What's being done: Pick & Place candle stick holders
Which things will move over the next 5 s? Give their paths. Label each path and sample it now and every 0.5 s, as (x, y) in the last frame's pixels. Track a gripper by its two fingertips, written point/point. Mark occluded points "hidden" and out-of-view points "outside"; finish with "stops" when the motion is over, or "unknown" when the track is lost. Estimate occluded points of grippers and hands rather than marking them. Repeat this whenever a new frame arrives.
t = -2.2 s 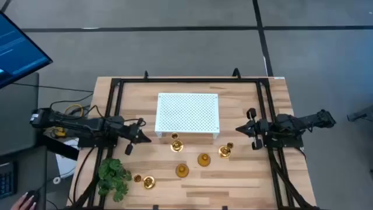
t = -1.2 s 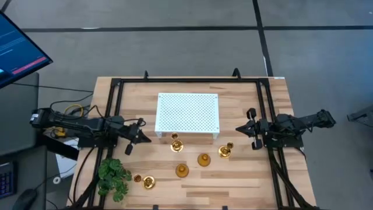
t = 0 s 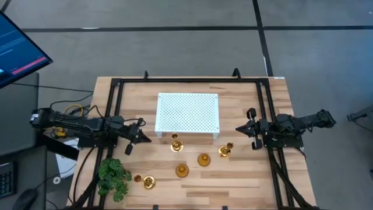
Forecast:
robot's left gripper: (151, 142)/(151, 142) (152, 141)/(151, 142) (152, 141)/(152, 142) (152, 141)/(152, 141) (152, 141)/(152, 141) (152, 141)/(152, 141) (140, 159)/(140, 159) (140, 162)/(139, 162) (146, 161)/(142, 165) (143, 172)/(137, 176) (149, 178)/(143, 182)

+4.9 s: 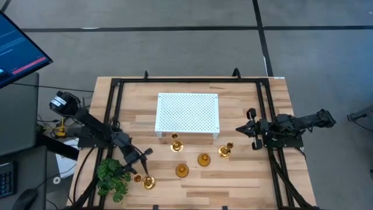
tall gold candlestick holder: (145, 181) (145, 181) (146, 180) (151, 175) (153, 163) (150, 145) (150, 128) (153, 106) (175, 92) (189, 87) (188, 88)
robot's left gripper: (148, 176)/(142, 180) (149, 185)/(143, 188) (148, 185)/(145, 187) (153, 181)/(152, 181) (159, 165)/(158, 165) (154, 147)/(154, 148) (156, 127)/(156, 127) (157, 104)/(157, 104) (180, 89)/(181, 89) (193, 87)/(193, 87) (192, 88)/(192, 88)

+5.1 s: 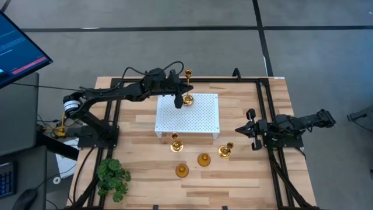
robot's left gripper: (192, 88)/(192, 88) (192, 88)/(192, 89) (191, 89)/(192, 91) (190, 85)/(191, 90) (178, 84)/(180, 91) (165, 110)/(164, 115) (154, 143)/(153, 144) (150, 153)/(150, 153) (153, 159)/(153, 160) (156, 158)/(156, 158) (158, 159)/(158, 159)

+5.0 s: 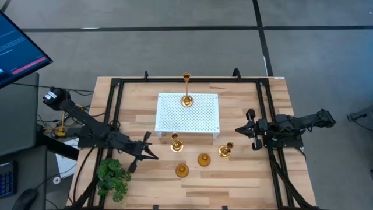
amber glass candle holder: (182, 170) (182, 170) (182, 170) (182, 170) (182, 170) (182, 170) (182, 170) (182, 170) (179, 171) (167, 164) (159, 140)
robot's left gripper: (158, 159)/(158, 159) (162, 162)/(162, 162) (165, 165)/(165, 165) (169, 167)/(168, 169) (173, 163)/(171, 169) (181, 165)/(177, 175) (187, 165)/(184, 175) (187, 166)/(184, 175) (185, 168)/(183, 174) (170, 161)/(169, 168) (158, 132)/(159, 139)

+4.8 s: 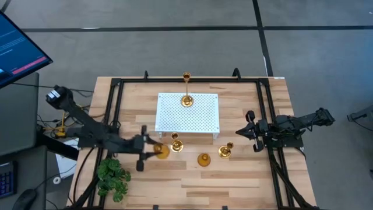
amber glass candle holder: (161, 151) (156, 123) (167, 115) (177, 107) stops
robot's left gripper: (164, 145)/(163, 152) (156, 116)/(159, 122) (166, 105)/(169, 110) (178, 99)/(180, 105) (178, 99)/(181, 104) (179, 100)/(182, 105) (179, 100)/(182, 105) (178, 98)/(182, 106) (171, 100)/(174, 109) (170, 133)/(167, 144) (168, 152)/(164, 162)

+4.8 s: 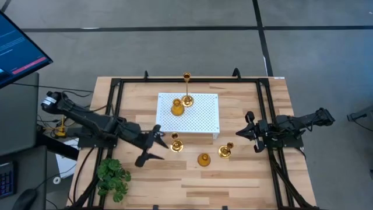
short gold candlestick holder: (176, 142) (176, 142) (176, 142) (176, 142) (176, 143) (175, 146) (169, 144) (163, 129) (162, 116) stops
robot's left gripper: (168, 148)/(164, 159) (172, 146)/(170, 156) (173, 138)/(173, 148) (177, 133)/(178, 143) (178, 135)/(179, 142) (179, 139)/(179, 141) (172, 142)/(172, 144) (162, 118)/(163, 120) (161, 106)/(162, 108) (165, 108)/(166, 109) (164, 107)/(166, 110)

